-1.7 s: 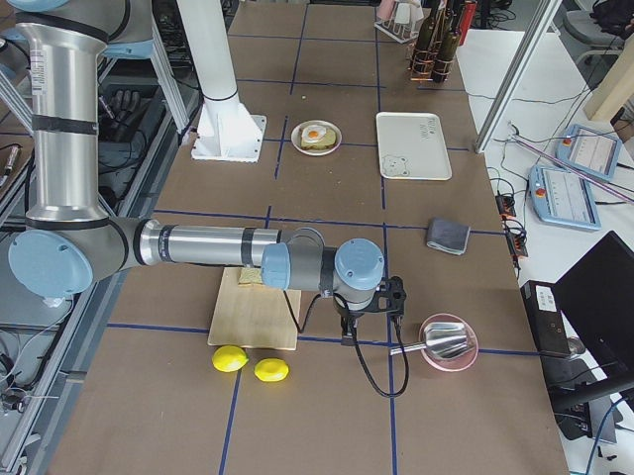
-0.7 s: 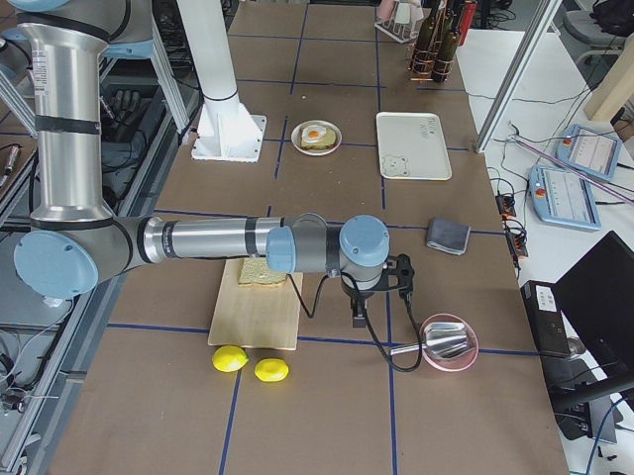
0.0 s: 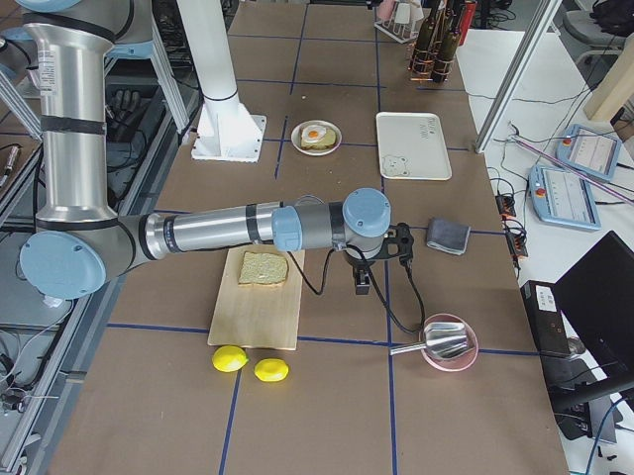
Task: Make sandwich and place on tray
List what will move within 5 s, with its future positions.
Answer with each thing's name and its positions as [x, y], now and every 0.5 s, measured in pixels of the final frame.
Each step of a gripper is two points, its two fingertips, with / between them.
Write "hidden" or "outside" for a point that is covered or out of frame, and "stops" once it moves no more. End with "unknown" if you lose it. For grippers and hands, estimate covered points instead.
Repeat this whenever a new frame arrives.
robot's left gripper: outside/[368, 7] [378, 18]/[369, 25] [370, 40]/[365, 45] [365, 48]/[361, 53] stops
robot's right gripper: [357, 252]/[360, 286] [343, 250]/[344, 281] [313, 253]/[310, 282] [284, 258]/[279, 286] [266, 264]/[262, 288] [260, 271]/[256, 293] [263, 276]/[260, 295] [261, 274]/[258, 293] [261, 274]/[258, 292] [261, 278]/[260, 286] [260, 274]/[260, 279]

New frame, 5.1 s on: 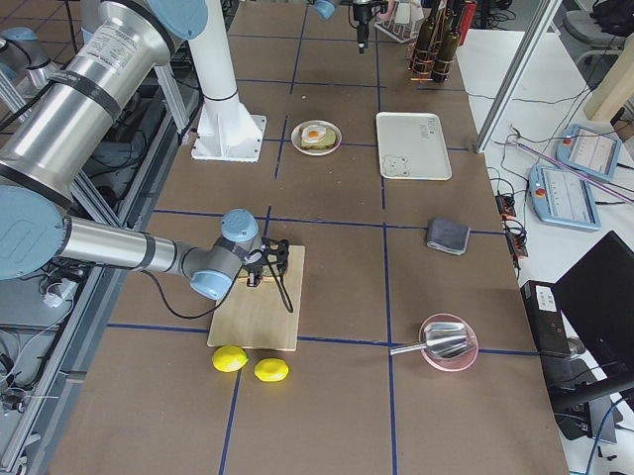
bread slice: [263, 261] [278, 241] [301, 215] [334, 176] [337, 140] [331, 136] [324, 132] stops
robot's left gripper: [364, 48]/[360, 52] [364, 48]/[360, 53] [364, 48]/[360, 53] [363, 48]/[361, 53] [364, 49]/[361, 53] [364, 49]/[361, 54] [364, 49]/[361, 54] [364, 50]/[362, 55] [356, 67]/[355, 72] [330, 99]/[330, 106] [320, 115]/[320, 121]
robot's right gripper: [261, 273]/[260, 278] [269, 254]/[268, 259] [293, 226]/[292, 228] [329, 181]/[328, 183] [327, 140]/[327, 142] [320, 132]/[320, 134] [317, 134]/[317, 136] [320, 130]/[319, 139] [340, 123]/[336, 142] [353, 142]/[353, 162] [355, 148]/[355, 167]

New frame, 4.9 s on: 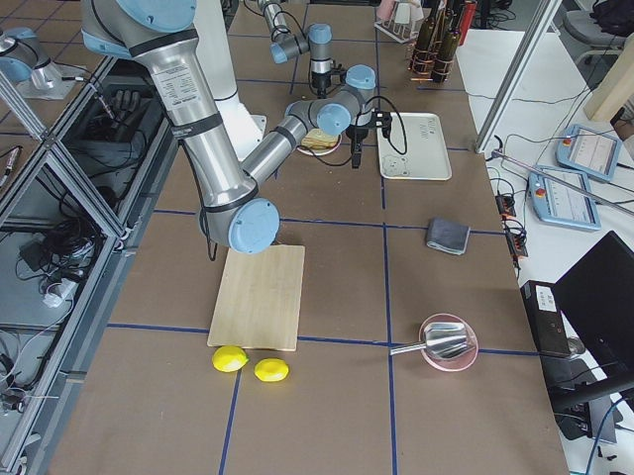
bread slice: [320, 133] [320, 133] [320, 133] [320, 133] hidden hidden hidden hidden [419, 127] [418, 131] [417, 133]
white plate with fried egg on toast: [316, 138] [316, 138] [316, 138] [316, 138] hidden hidden hidden hidden [415, 133] [414, 137] [413, 140]
robot's left gripper: [320, 114]/[320, 119] [316, 120]/[315, 124] [315, 123]/[314, 126] [314, 124]/[314, 125] [318, 121]/[318, 121] [333, 112]/[334, 112] [367, 115]/[367, 115] [392, 120]/[393, 120] [393, 123]/[394, 124] [378, 108]/[388, 112] [383, 66]/[387, 74]
robot's right gripper: [355, 148]/[355, 167] [355, 148]/[355, 168] [355, 147]/[355, 166] [355, 147]/[355, 166] [358, 147]/[357, 166] [356, 155]/[357, 176] [365, 185]/[369, 207] [378, 221]/[386, 247] [380, 228]/[389, 254] [378, 230]/[386, 256] [369, 244]/[375, 271]

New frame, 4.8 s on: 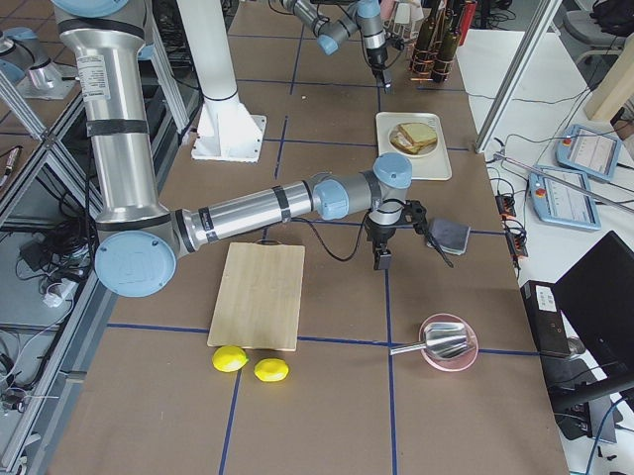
robot's left gripper: [379, 86]/[387, 92] [387, 45]/[386, 55] [389, 7]/[383, 19] outside outside outside outside stops
robot's right gripper: [371, 241]/[377, 268] [370, 250]/[375, 278] [375, 268]/[379, 299] [374, 282]/[379, 315] [373, 286]/[377, 320] [370, 290]/[374, 324] [363, 291]/[365, 325] [359, 296]/[359, 331] [356, 302]/[355, 339] stops

